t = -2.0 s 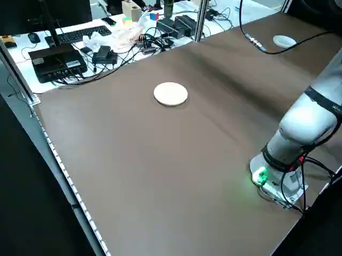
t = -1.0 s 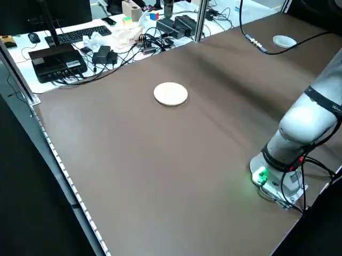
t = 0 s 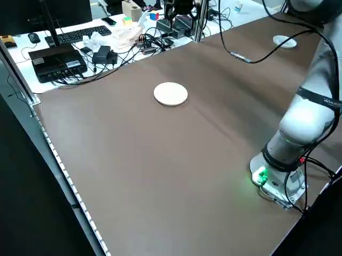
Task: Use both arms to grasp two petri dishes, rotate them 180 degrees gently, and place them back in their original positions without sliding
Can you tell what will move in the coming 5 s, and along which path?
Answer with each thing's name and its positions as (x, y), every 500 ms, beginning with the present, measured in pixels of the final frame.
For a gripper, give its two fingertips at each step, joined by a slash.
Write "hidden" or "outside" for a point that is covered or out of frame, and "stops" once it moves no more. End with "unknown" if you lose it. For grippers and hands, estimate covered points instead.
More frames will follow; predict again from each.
clear petri dish: (172, 91) (172, 91) (172, 91) (172, 91) (172, 91) (172, 91) (172, 91) (172, 91) (171, 89) (170, 86) (169, 82)
black robot gripper: (171, 27)/(192, 29) (168, 43)/(185, 47) (166, 59)/(177, 64) (164, 70)/(172, 76) (163, 79)/(170, 84) (163, 84)/(168, 89) (164, 87)/(168, 91) (165, 89)/(167, 91) (164, 88)/(165, 89) (161, 86)/(163, 86) (160, 83)/(162, 83)

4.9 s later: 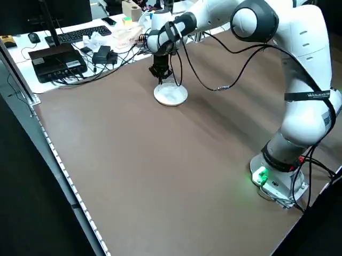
clear petri dish: (169, 83) (171, 80) (173, 78) (174, 75) (172, 78) (170, 80) (168, 82) (170, 87) (171, 91) (172, 94) (172, 94)
black robot gripper: (160, 84)/(161, 84) (162, 82)/(164, 82) (165, 80)/(166, 80) (167, 79)/(168, 78) (169, 82)/(170, 81) (171, 85)/(172, 84) (173, 89)/(174, 87) (174, 93)/(175, 91) (176, 97)/(177, 96) (176, 99)/(178, 97) (174, 97)/(177, 91)

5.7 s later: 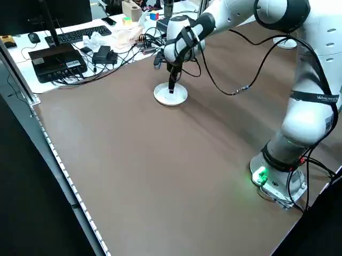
black robot gripper: (171, 93)/(176, 83) (164, 76)/(174, 67) (163, 58)/(176, 51) (183, 47)/(196, 41) (225, 45)/(234, 40) (267, 43)/(271, 39) (286, 35)/(291, 33) (285, 22)/(294, 22) (284, 14)/(296, 15) outside outside

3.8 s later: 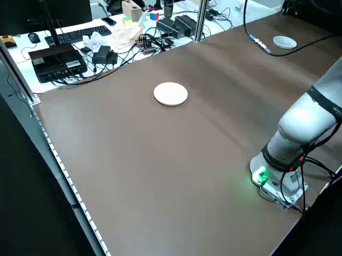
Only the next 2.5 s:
black robot gripper: (284, 14)/(296, 15) outside outside outside outside (193, 11)/(211, 6)

